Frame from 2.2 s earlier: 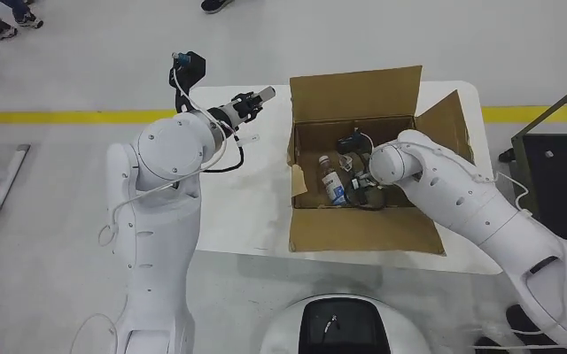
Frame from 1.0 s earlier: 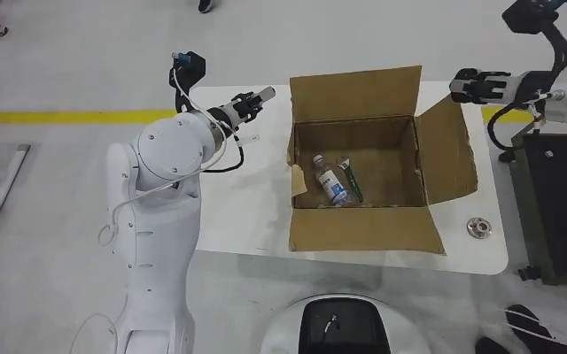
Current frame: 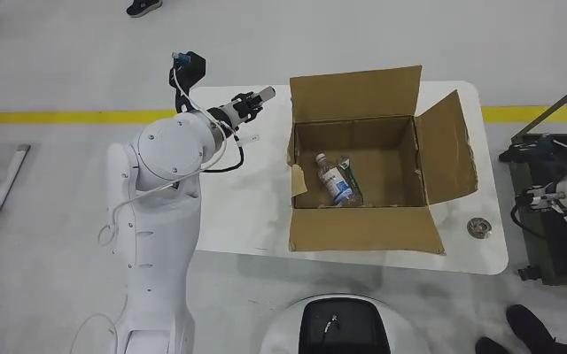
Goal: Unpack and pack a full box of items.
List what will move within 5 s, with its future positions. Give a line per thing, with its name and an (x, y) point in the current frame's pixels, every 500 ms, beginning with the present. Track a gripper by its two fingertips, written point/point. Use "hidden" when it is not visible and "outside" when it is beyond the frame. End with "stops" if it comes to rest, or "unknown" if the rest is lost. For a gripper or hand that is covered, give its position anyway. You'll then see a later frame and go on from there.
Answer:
round metal flange: (479, 228) (479, 228) (479, 228) (479, 228) (479, 228) (478, 228) (478, 228) (483, 212) (497, 173) (487, 130) (437, 117)
robot's right gripper: (510, 204)/(532, 202) (487, 210)/(551, 203) (484, 223)/(516, 216) (477, 229)/(500, 224) (479, 232)/(501, 227) (474, 231)/(497, 226) (473, 232)/(495, 226) (475, 232)/(492, 228) (480, 218)/(488, 216) (520, 106)/(527, 106) (413, 123)/(418, 121)

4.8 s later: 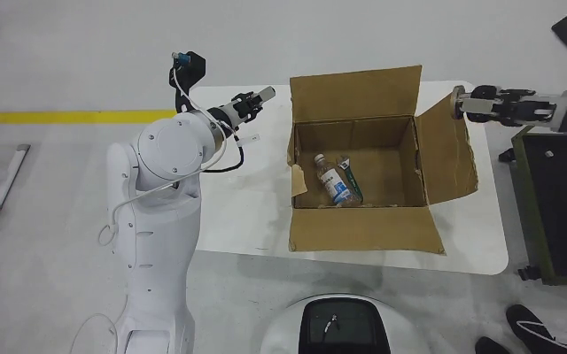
round metal flange: (459, 103) (405, 138) (369, 162) (365, 166) stops
robot's left gripper: (229, 118)/(276, 90) (229, 118)/(276, 90) (229, 118)/(276, 90) (229, 118)/(276, 90) (229, 119)/(276, 90) (229, 118)/(276, 90) (229, 118)/(276, 90) (229, 118)/(276, 90) (229, 118)/(276, 90) (246, 135)/(283, 123) (302, 158)/(302, 158)
robot's right gripper: (461, 106)/(465, 105) (375, 147)/(382, 145) (367, 168)/(374, 165) (354, 169)/(375, 161) (360, 127)/(361, 127) (493, 64)/(493, 64) (517, 103)/(517, 103) (476, 113)/(476, 113) (415, 130)/(416, 130) (402, 135)/(402, 135) (452, 92)/(452, 92)

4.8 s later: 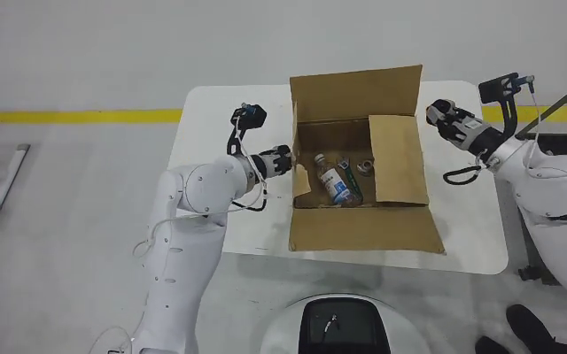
brown cardboard box: (359, 163) (359, 163) (358, 166) (357, 170) (358, 176) stops
robot's left gripper: (292, 156)/(295, 156) (319, 158)/(320, 158) (328, 172)/(329, 172) (331, 175)/(331, 175) (298, 159)/(340, 169) (261, 146)/(309, 140) (262, 142)/(310, 137) (221, 132)/(281, 160) (209, 144)/(271, 165) (203, 169)/(259, 205) (220, 218)/(269, 256)
robot's right gripper: (428, 108)/(428, 108) (464, 81)/(465, 81) (426, 76)/(426, 76) (401, 72)/(402, 72) (391, 107)/(391, 107) (389, 127)/(389, 127) (387, 132)/(388, 132) (385, 133)/(385, 133) (383, 133)/(383, 132) (385, 133)/(385, 133) (382, 137)/(383, 137)

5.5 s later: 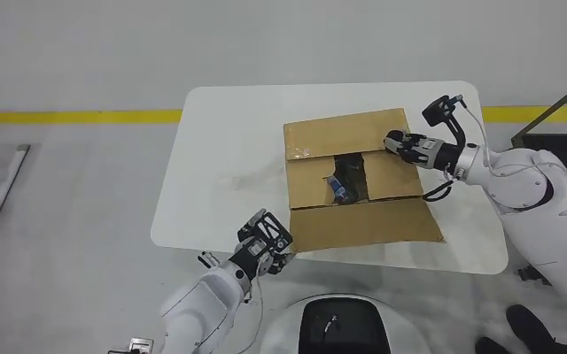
brown cardboard box: (356, 178) (354, 165) stops
robot's left gripper: (257, 209)/(298, 256) (264, 176)/(309, 219) (263, 148)/(309, 187) (261, 147)/(307, 183) (253, 144)/(301, 180) (208, 158)/(258, 183) (232, 172)/(272, 200) (233, 158)/(268, 186) (251, 163)/(257, 168) (244, 151)/(255, 159) (224, 128)/(269, 153)
robot's right gripper: (384, 141)/(384, 141) (384, 143)/(384, 142) (411, 102)/(412, 101) (376, 124)/(377, 123) (368, 133)/(368, 133) stops

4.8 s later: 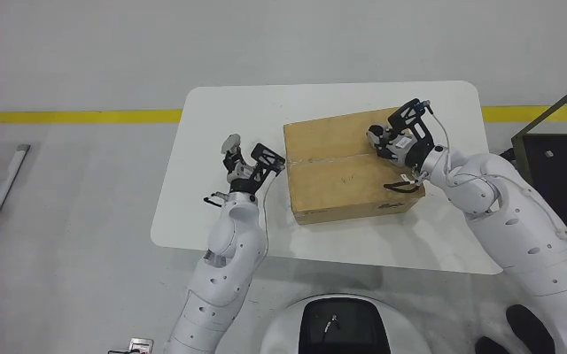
robot's left gripper: (228, 135)/(265, 158) (226, 122)/(275, 147) (255, 109)/(306, 140) (274, 86)/(336, 123) (305, 83)/(367, 131) (257, 99)/(321, 137) (241, 113)/(305, 145) stops
robot's right gripper: (368, 133)/(368, 133) (368, 132)/(369, 131) (370, 130)/(371, 130) (369, 137)/(369, 137) (379, 131)/(379, 130) (408, 117)/(430, 119) (418, 105)/(429, 116) (399, 104)/(400, 134) (377, 119)/(391, 141) (367, 128)/(377, 136) (372, 130)/(387, 139)

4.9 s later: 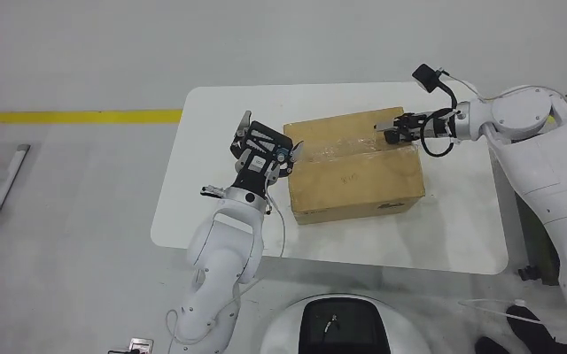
clear tape strip: (342, 148) (340, 148) (340, 143) (342, 128) (346, 122) (350, 131) (351, 138) (351, 144) (351, 149) stops
robot's left gripper: (241, 113)/(305, 145) (241, 113)/(305, 145) (241, 113)/(305, 145) (241, 113)/(305, 145) (241, 113)/(305, 145) (235, 131)/(296, 161) (253, 122)/(314, 156) (264, 115)/(324, 150) (240, 119)/(297, 147) (240, 135)/(246, 138) (195, 138)/(251, 155)
robot's right gripper: (375, 127)/(389, 136) (364, 138)/(375, 142) (365, 137)/(366, 137) (364, 110)/(365, 110) (378, 105)/(378, 105) (391, 104)/(391, 104) (414, 136)/(414, 137) (417, 139)/(417, 139) (397, 109)/(401, 113) (375, 104)/(375, 104) (332, 123)/(332, 122)

